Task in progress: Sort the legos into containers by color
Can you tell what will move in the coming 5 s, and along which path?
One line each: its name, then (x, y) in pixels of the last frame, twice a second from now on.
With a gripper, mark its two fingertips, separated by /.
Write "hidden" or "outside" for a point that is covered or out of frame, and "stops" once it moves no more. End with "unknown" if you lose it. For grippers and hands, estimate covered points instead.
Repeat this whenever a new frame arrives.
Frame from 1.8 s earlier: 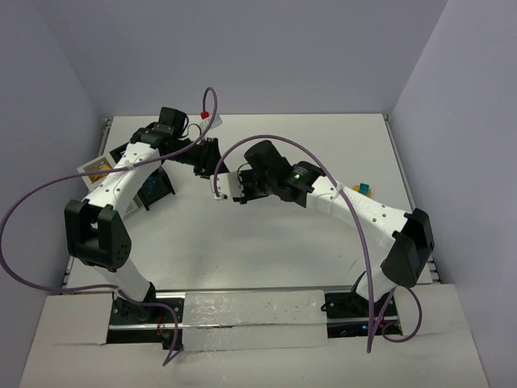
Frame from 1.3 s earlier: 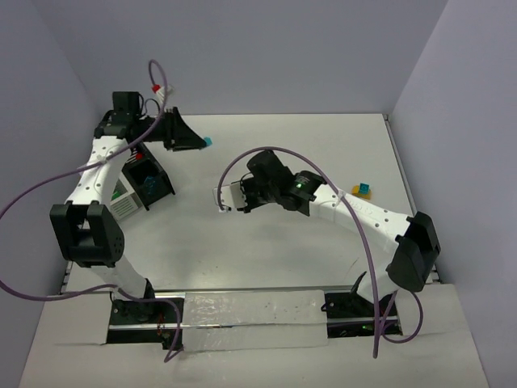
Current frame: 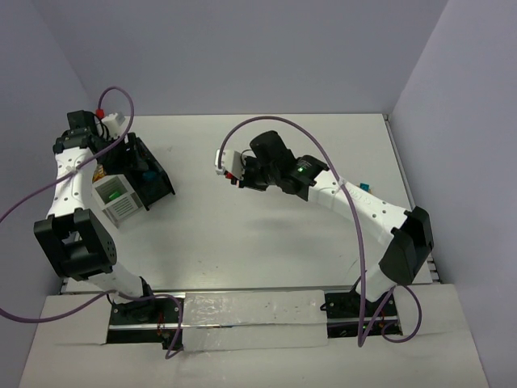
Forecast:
red lego brick: (230, 175) (222, 167) (209, 157) (203, 160) (201, 158) (200, 157) hidden hidden hidden (124, 149) (132, 153)
robot's left gripper: (129, 171)/(147, 167) (167, 151)/(178, 149) (193, 154)/(201, 155) (200, 152)/(208, 154) (203, 152)/(207, 153) (202, 152)/(209, 152) (203, 152)/(207, 152) (128, 129)/(137, 128) (109, 137)/(119, 136) (116, 147)/(126, 146) (111, 147)/(132, 146)
robot's right gripper: (244, 181)/(245, 173) (231, 172)/(233, 164) (213, 167)/(215, 158) (211, 168)/(214, 160) (213, 166)/(215, 158) (213, 163)/(216, 155) (213, 164)/(217, 152) (231, 176)/(243, 148) (260, 168)/(276, 145) (267, 167)/(284, 144) (281, 163)/(300, 144)

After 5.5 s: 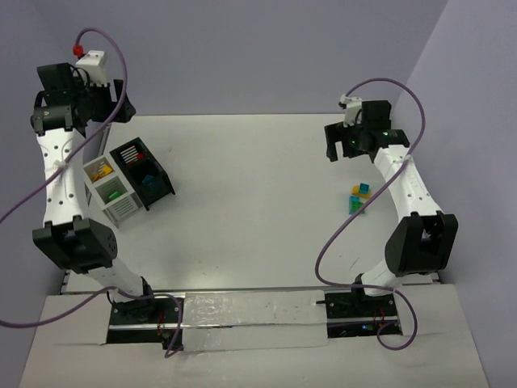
yellow lego brick: (362, 192) (362, 192) (362, 192) (362, 192) (359, 190) (339, 177) (280, 149) (239, 148) (231, 154) stops
small teal lego brick: (364, 188) (364, 188) (364, 188) (364, 188) (361, 186) (343, 173) (286, 146) (246, 145) (237, 150) stops
robot's left gripper: (112, 108)/(135, 110) (130, 112)/(154, 116) (128, 113)/(153, 116) (128, 114)/(153, 117) (129, 116)/(154, 118) (132, 118)/(159, 121) (166, 134)/(183, 145) (211, 146)/(223, 170) (220, 140)/(233, 166) (226, 144)/(235, 164) (229, 148)/(235, 160)
robot's right gripper: (327, 154)/(352, 147) (351, 181)/(372, 179) (357, 189)/(376, 190) (359, 188)/(370, 189) (360, 189)/(368, 190) (348, 172)/(356, 174) (279, 152)/(283, 151) (247, 146)/(248, 146) (239, 152)/(240, 152) stops

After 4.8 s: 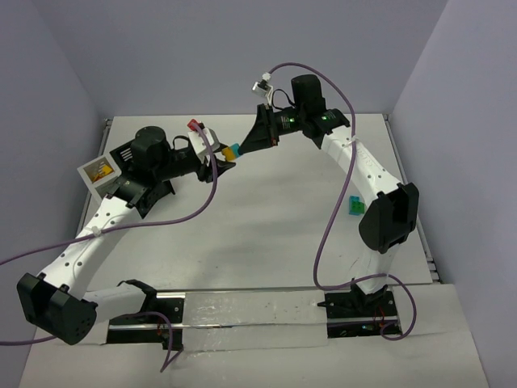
yellow lego brick: (229, 153) (229, 151) (232, 149) (215, 154) (167, 148) hidden (98, 154) (98, 159) (98, 163) (98, 171) (99, 174)
small teal lego brick: (236, 150) (237, 149) (238, 146) (252, 134) (269, 118) (274, 123) (273, 129) (272, 132) (270, 135) (267, 135) (257, 135)
robot's left gripper: (228, 147)/(236, 163) (230, 149)/(236, 159) (233, 146)/(239, 157) (232, 145)/(237, 157) (173, 149)/(183, 156) (84, 151)/(96, 150) (88, 154)/(98, 155) (96, 164)/(105, 166) (91, 167)/(100, 169) (82, 167)/(100, 170) (86, 145)/(102, 148)
robot's right gripper: (237, 152)/(238, 152) (237, 151)/(238, 151) (236, 148)/(237, 149) (238, 146)/(238, 147) (266, 118)/(270, 119) (272, 126)/(277, 125) (270, 133)/(275, 131) (270, 136)/(275, 134) (268, 138)/(273, 136) (265, 139)/(270, 136) (261, 139)/(266, 136)

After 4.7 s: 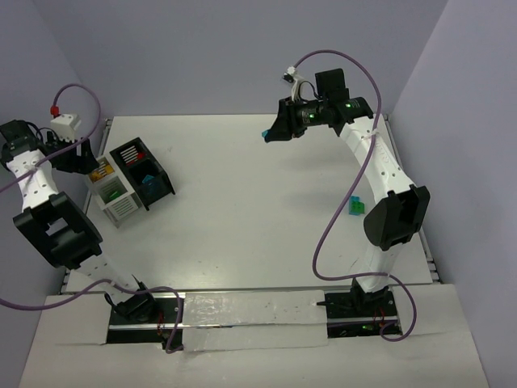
small teal lego brick: (267, 135) (252, 135) (226, 138) (215, 144) (214, 144) (213, 143) (181, 141) (141, 165) (140, 169) (142, 177) (142, 179)
robot's left gripper: (79, 160)/(99, 164) (124, 125)/(139, 131) (183, 135)/(197, 153) (208, 133)/(221, 156) (212, 132)/(223, 154) (214, 138)/(222, 151) (171, 135)/(180, 140) (136, 165)/(146, 164) (136, 169)/(145, 169) (131, 161)/(150, 162) (142, 145)/(162, 150)
robot's right gripper: (264, 139)/(269, 136) (252, 138)/(256, 134) (224, 137)/(226, 136) (214, 147)/(213, 147) (214, 147)/(213, 148) (213, 146)/(214, 146) (269, 131)/(284, 130) (298, 151)/(316, 145) (307, 158)/(327, 152) (338, 185)/(357, 179) (352, 201)/(370, 196)

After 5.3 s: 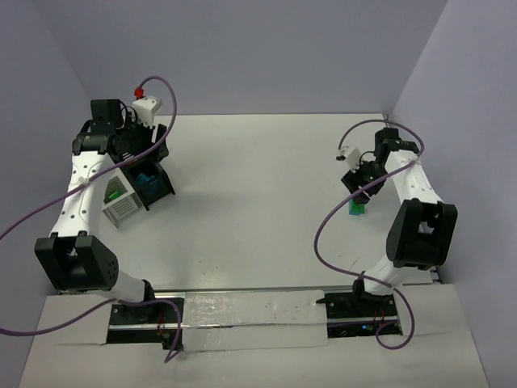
long teal lego brick: (355, 205) (355, 205) (355, 205) (331, 199) (286, 187) (242, 175) (218, 171) (213, 167) (210, 166) (194, 162) (178, 159)
green lego brick: (358, 208) (358, 208) (358, 208) (335, 202) (292, 190) (249, 178) (225, 175) (220, 172) (219, 172) (230, 174) (240, 175)
robot's left gripper: (150, 145)/(168, 153) (157, 145)/(175, 153) (157, 145)/(175, 153) (157, 146)/(174, 153) (164, 140)/(184, 148) (192, 144)/(202, 146) (210, 163)/(209, 159) (213, 165)/(210, 164) (215, 161)/(212, 161) (211, 161)/(209, 161) (177, 154)/(180, 153)
robot's right gripper: (355, 204)/(365, 192) (357, 212)/(358, 197) (356, 213)/(357, 199) (355, 211)/(355, 202) (341, 199)/(342, 191) (256, 179)/(255, 167) (223, 182)/(221, 170) (220, 179)/(219, 166) (216, 179)/(216, 165) (219, 182)/(219, 169) (239, 181)/(240, 168)

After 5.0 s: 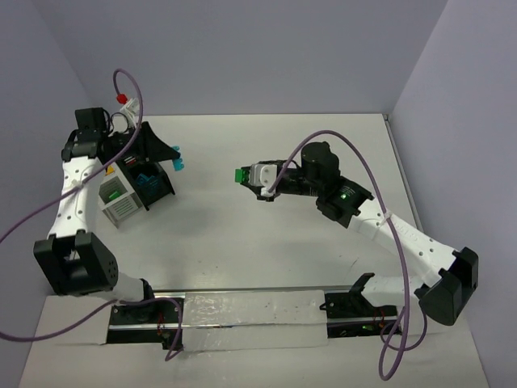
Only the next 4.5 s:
long teal lego brick: (177, 158) (165, 163) (154, 167) (145, 171) (145, 175) (145, 175) (145, 175) (145, 175) hidden hidden
green lego brick: (241, 175) (244, 175) (248, 174) (250, 172) (246, 168) (230, 148) (227, 132) (227, 124) (224, 122) (223, 120)
robot's left gripper: (175, 154)/(179, 153) (142, 162)/(152, 162) (137, 161)/(147, 161) (137, 166)/(147, 166) (132, 163)/(155, 164) (167, 136)/(180, 147) (181, 135)/(198, 149) (198, 132)/(217, 141) (211, 121)/(230, 130) (212, 118)/(228, 123)
robot's right gripper: (241, 181)/(241, 168) (250, 178)/(252, 166) (251, 178)/(253, 167) (251, 179)/(253, 167) (246, 174)/(249, 163) (223, 153)/(226, 143) (225, 129)/(231, 129) (224, 118)/(229, 124) (221, 119)/(225, 125) (219, 117)/(222, 124)

